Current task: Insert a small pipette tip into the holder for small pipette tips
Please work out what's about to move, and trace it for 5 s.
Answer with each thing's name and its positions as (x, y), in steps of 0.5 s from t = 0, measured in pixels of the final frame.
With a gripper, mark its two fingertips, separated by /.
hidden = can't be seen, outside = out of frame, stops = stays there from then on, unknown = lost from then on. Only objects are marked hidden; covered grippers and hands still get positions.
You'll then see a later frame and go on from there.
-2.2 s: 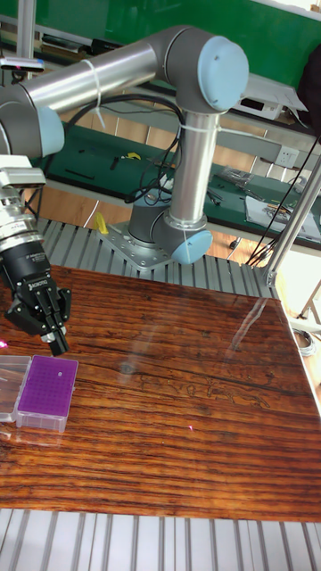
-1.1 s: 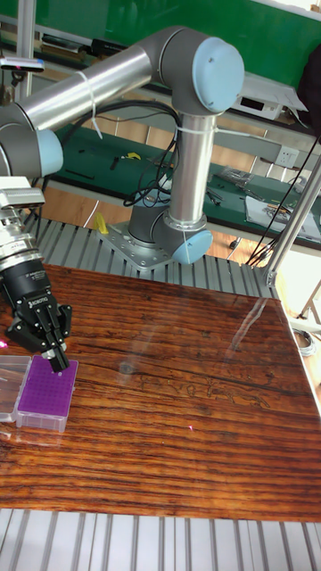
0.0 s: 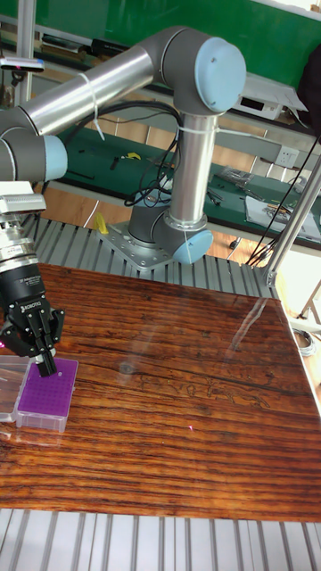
black two-finger gripper: (46, 375)/(53, 373) (45, 361)/(53, 358) (47, 351)/(54, 348) (58, 360)/(66, 356) (60, 366)/(67, 363) (61, 373)/(69, 369) (64, 379)/(71, 375) (67, 384)/(74, 381) (67, 386)/(74, 383) (66, 387)/(73, 384) (65, 389)/(72, 385)

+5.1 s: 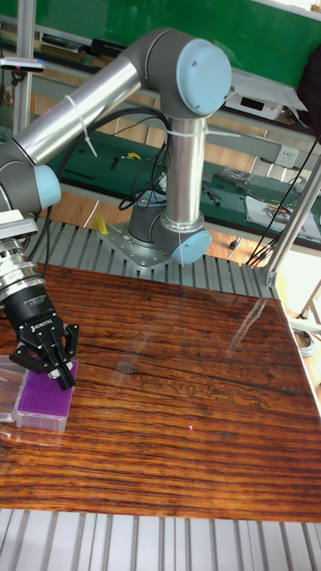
black two-finger gripper: (65, 389)/(72, 385) (65, 390)/(72, 386) (64, 390)/(71, 387) (64, 391)/(71, 387) (64, 391)/(70, 387) (62, 391)/(69, 387) (60, 390)/(68, 386) (60, 388)/(69, 382) (59, 385)/(70, 379) (60, 379)/(68, 376) (61, 374)/(66, 372)

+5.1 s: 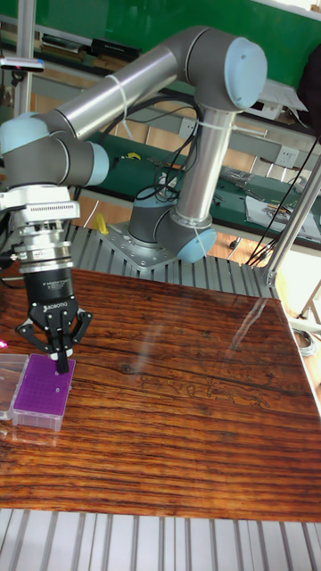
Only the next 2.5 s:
black two-finger gripper: (61, 373)/(66, 372) (62, 364)/(66, 363) (60, 352)/(64, 352) (58, 340)/(61, 340) (69, 336)/(72, 335) (88, 332)/(91, 332)

